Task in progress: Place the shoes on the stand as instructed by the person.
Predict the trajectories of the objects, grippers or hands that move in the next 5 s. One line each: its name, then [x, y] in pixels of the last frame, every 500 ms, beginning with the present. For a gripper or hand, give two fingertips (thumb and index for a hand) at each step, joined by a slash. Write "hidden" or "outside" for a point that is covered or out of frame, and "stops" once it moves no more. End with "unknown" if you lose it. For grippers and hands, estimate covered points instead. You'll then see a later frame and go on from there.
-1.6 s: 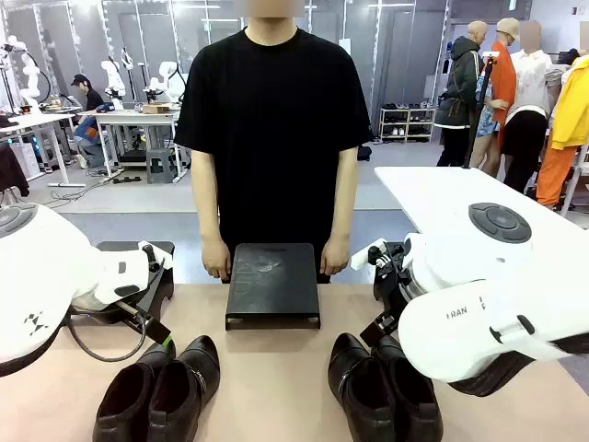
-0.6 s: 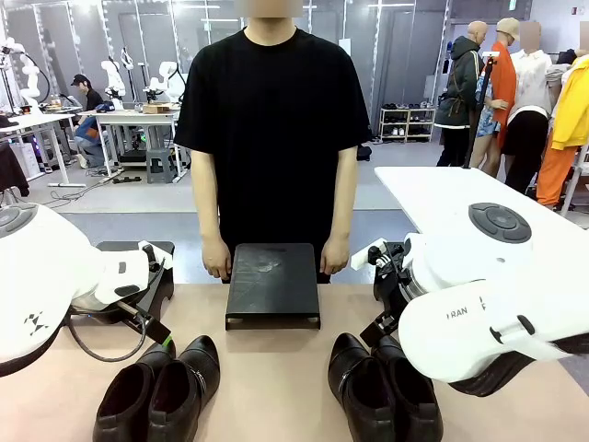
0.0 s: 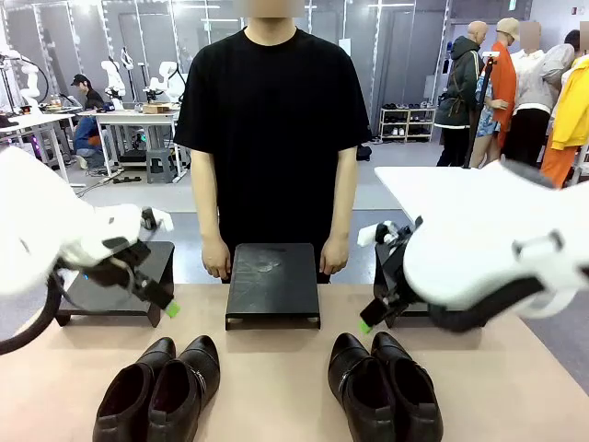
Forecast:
hand on the left: [228, 274]/[225, 280] [228, 273]/[224, 279] [227, 272]/[223, 278] [226, 271]/[223, 277] [216, 225]/[205, 235] [217, 157]/[197, 169] [241, 172]/[231, 182] [247, 215]/[257, 235] [249, 211]/[255, 231] [259, 203]/[262, 224] [262, 201]/[262, 222]
hand on the right: [321, 271]/[327, 275] [321, 271]/[327, 275] [321, 271]/[327, 275] [321, 271]/[327, 275] [325, 272]/[331, 277] [338, 272]/[344, 276] [344, 269]/[350, 273] [332, 263]/[338, 266] [335, 263]/[340, 267] [351, 260]/[357, 265] [357, 262]/[364, 266]
robot's left gripper: [175, 309]/[150, 294] [114, 278]/[109, 277] outside outside outside outside outside outside outside [18, 234]/outside [104, 318]/[62, 326]
robot's right gripper: [393, 309]/[363, 323] [437, 279]/[425, 271] [555, 273]/[566, 249] outside stops

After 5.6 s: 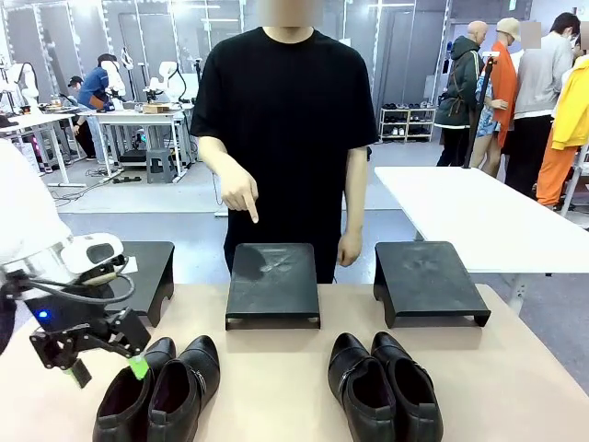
pair of black leather shoes: [157, 393] [157, 393] [157, 393] [157, 393] [157, 393] [160, 393] [151, 378] [149, 363] [164, 339] [189, 307] [214, 276]
robot's left gripper: [141, 376]/[89, 384] [158, 385]/[105, 392] [174, 393]/[122, 397] [173, 406]/[136, 409] [164, 413]/[150, 414] [161, 410]/[156, 410] [151, 386]/[147, 386] [149, 359]/[145, 359] [147, 366]/[143, 366] [165, 332]/[161, 332] [211, 280]/[208, 280]

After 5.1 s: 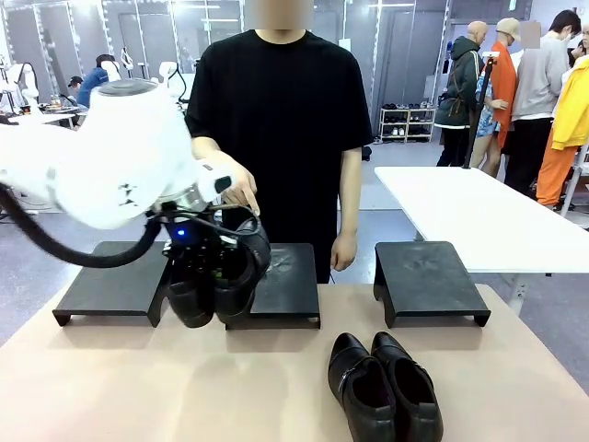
pair of black leather shoes: [219, 270] [244, 262] [270, 253] [270, 257] [269, 265] [269, 271] stops
hand on the left: [255, 192]/[258, 215] outside outside outside outside outside outside [225, 253]/[221, 261] [233, 261]/[229, 267] [237, 262]/[234, 269] outside
hand on the right: [332, 266]/[338, 271] [332, 266]/[338, 271] [332, 266]/[338, 271] [332, 266]/[338, 271] [332, 266]/[338, 271] [332, 266]/[338, 271] [334, 267]/[339, 271] [336, 269]/[341, 273] [337, 269]/[343, 274] [343, 268]/[348, 273] [352, 270]/[357, 275]
robot's left gripper: [220, 278]/[216, 278] [252, 265]/[249, 265] [273, 261]/[269, 261] [275, 265]/[272, 265] [272, 270]/[269, 270] [279, 273]/[263, 273] [284, 267]/[261, 267] [293, 261]/[256, 261] stops

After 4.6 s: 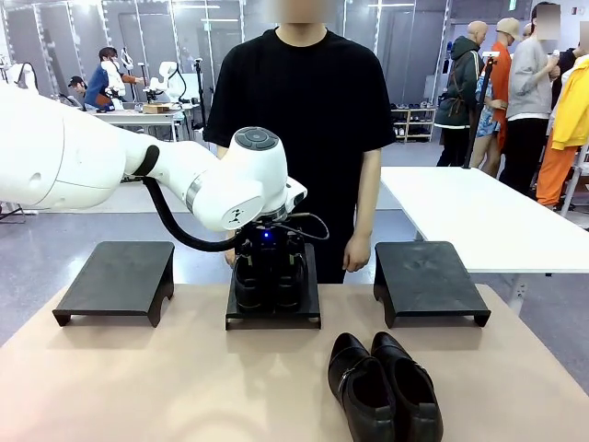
hand on the left: [237, 262]/[235, 269] outside [250, 260]/[246, 267] [239, 263]/[234, 271] [232, 273]/[227, 281] [228, 277]/[223, 285] [221, 277]/[216, 286] [212, 278]/[207, 286] [217, 278]/[212, 286] [225, 277]/[220, 285] [232, 276]/[227, 283]
hand on the right: [344, 268]/[350, 273] [353, 271]/[359, 276] [355, 271]/[361, 275] [347, 268]/[352, 273] [334, 263]/[339, 266] [360, 220]/[371, 226] [370, 203]/[387, 212] [365, 209]/[385, 221] [363, 206]/[386, 222] [362, 200]/[387, 220] [361, 196]/[387, 218]
robot's left gripper: [292, 262]/[255, 262] [294, 257]/[257, 256] [277, 220]/[239, 231] [162, 216]/[138, 242] [31, 257]/[39, 287] outside outside stops

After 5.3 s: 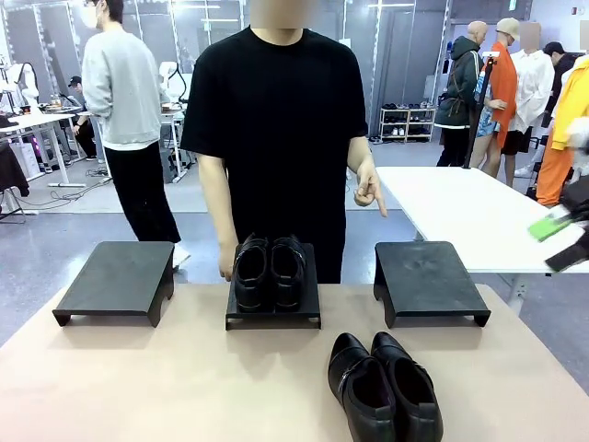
pair of black leather shoes: [386, 391] [386, 391] [386, 391] [386, 391] [386, 391] [386, 391] [386, 392] [388, 389] [403, 359] [433, 286] [447, 270]
hand on the right: [360, 194]/[386, 216] [362, 195]/[386, 217] [362, 195]/[386, 217] [362, 195]/[387, 217] [362, 195]/[387, 217] [362, 194]/[386, 216] [361, 192]/[384, 215] [360, 192]/[384, 215] [359, 190]/[383, 213] [358, 185]/[382, 208] [356, 181]/[381, 204]
robot's right gripper: [551, 267]/[533, 236] [471, 328]/[435, 315] [434, 354]/[389, 350] [421, 375]/[376, 375] [415, 384]/[370, 388] [408, 405]/[380, 410] [395, 412]/[383, 415] [394, 411]/[389, 412] [415, 368]/[411, 369] [450, 287]/[446, 287] [460, 280]/[456, 280]

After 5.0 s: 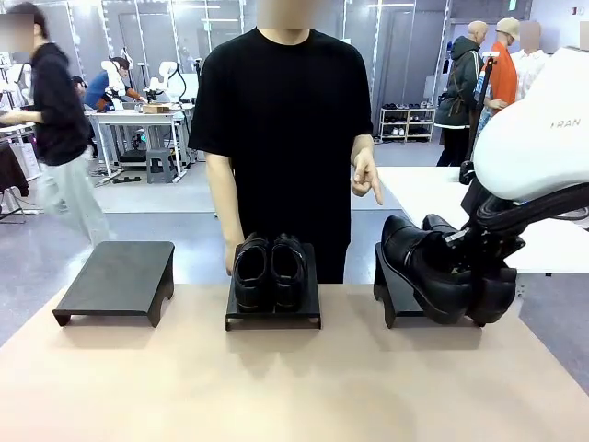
pair of black leather shoes: [447, 270] [441, 262] [435, 253] [429, 245] [426, 253] [424, 260] stops
hand on the right: [356, 181]/[381, 204] [355, 180]/[380, 203] [354, 178]/[379, 201] [353, 177]/[378, 199] [355, 180]/[380, 202] [356, 183]/[381, 205] [355, 186]/[379, 209] [350, 210]/[367, 228] [350, 262]/[355, 267] [345, 269]/[350, 274] [335, 274]/[341, 278]
robot's right gripper: [460, 280]/[456, 280] [462, 273]/[458, 273] [450, 255]/[446, 255] [437, 256]/[434, 256] [432, 268]/[429, 268] [435, 270]/[426, 271] [452, 261]/[419, 262] [456, 256]/[421, 257] [456, 256]/[421, 256] [456, 256]/[421, 256] [447, 238]/[412, 230]

